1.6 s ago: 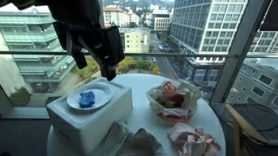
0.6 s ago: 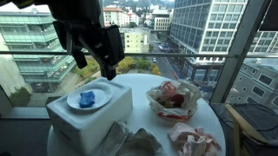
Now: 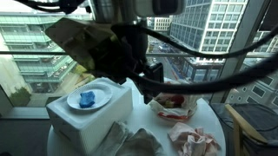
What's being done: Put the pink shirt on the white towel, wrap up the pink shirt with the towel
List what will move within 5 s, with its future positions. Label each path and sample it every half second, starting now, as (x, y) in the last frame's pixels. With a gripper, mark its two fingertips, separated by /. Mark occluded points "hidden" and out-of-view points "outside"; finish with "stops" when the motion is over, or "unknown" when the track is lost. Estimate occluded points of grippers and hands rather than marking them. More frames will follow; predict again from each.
pink shirt: (193, 142) (193, 142) (193, 142) (193, 142) (193, 142) (193, 142) (193, 142) (191, 141) (175, 136) (140, 122) (131, 134)
gripper: (149, 101)/(125, 84) (179, 150)/(158, 123) outside/(177, 136) outside/(189, 139) outside/(192, 136) (197, 151)/(187, 139) (191, 152)/(189, 148) (194, 146)/(192, 143) (181, 127)/(178, 124) (147, 99)/(145, 97) (132, 114)/(130, 111)

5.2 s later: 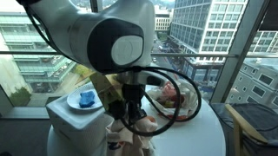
pink shirt: (131, 140) (135, 146) (135, 146) (137, 148) (152, 145) (169, 142) (167, 135) stops
white towel: (128, 144) (128, 144) (128, 144) (132, 145) (149, 144) (166, 143) (167, 140) stops
gripper: (132, 124)/(130, 121) (135, 139)/(134, 137) (134, 144)/(133, 141) (137, 152)/(135, 149) (163, 153)/(162, 150) (174, 142)/(172, 140) (165, 129)/(163, 127) (175, 139)/(167, 127) (172, 140)/(162, 120) (157, 151)/(147, 129) outside/(137, 146)

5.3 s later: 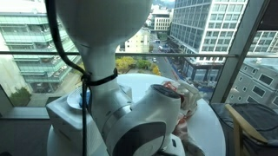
pink shirt: (168, 133) hidden hidden hidden (168, 133) (168, 133) (168, 132) (168, 128) (168, 123) (168, 122) (168, 125)
white towel: (169, 140) (169, 140) (169, 140) (169, 140) (169, 140) (169, 139) (173, 139) (172, 132) (169, 124) (168, 125) (169, 130)
gripper: outside outside outside outside outside outside (183, 153)/(183, 153) (183, 123)/(183, 123) (168, 104)/(168, 104) (160, 112)/(160, 112) (163, 126)/(158, 121)

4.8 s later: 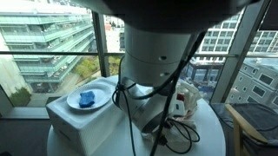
pink shirt: (168, 124) (168, 126) (167, 132) (167, 137) (168, 140) (168, 144) (169, 146) (169, 146) (169, 146) (169, 146) (168, 144)
white towel: (169, 129) (169, 132) (165, 138) (163, 142) (160, 146) (157, 149) (155, 147) (153, 146) (157, 148) (157, 149) (154, 148)
gripper: (162, 124)/(158, 120) (160, 130)/(159, 129) (157, 141)/(155, 138) (154, 149)/(151, 142) (155, 152)/(146, 134) (151, 143)/(142, 125) (145, 139)/(140, 121) (143, 140)/(145, 123) (132, 135)/(138, 120) (131, 142)/(138, 128) (129, 136)/(131, 130)

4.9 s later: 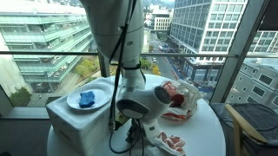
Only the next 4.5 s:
pink shirt: (169, 144) (166, 143) (167, 143) hidden hidden hidden hidden hidden (161, 151) (158, 136)
gripper: (129, 137)/(132, 130) (130, 132)/(130, 131) (139, 125)/(140, 123) (145, 139)/(145, 137) outside outside outside (158, 141)/(158, 139) (154, 148)/(154, 141) outside/(149, 146)

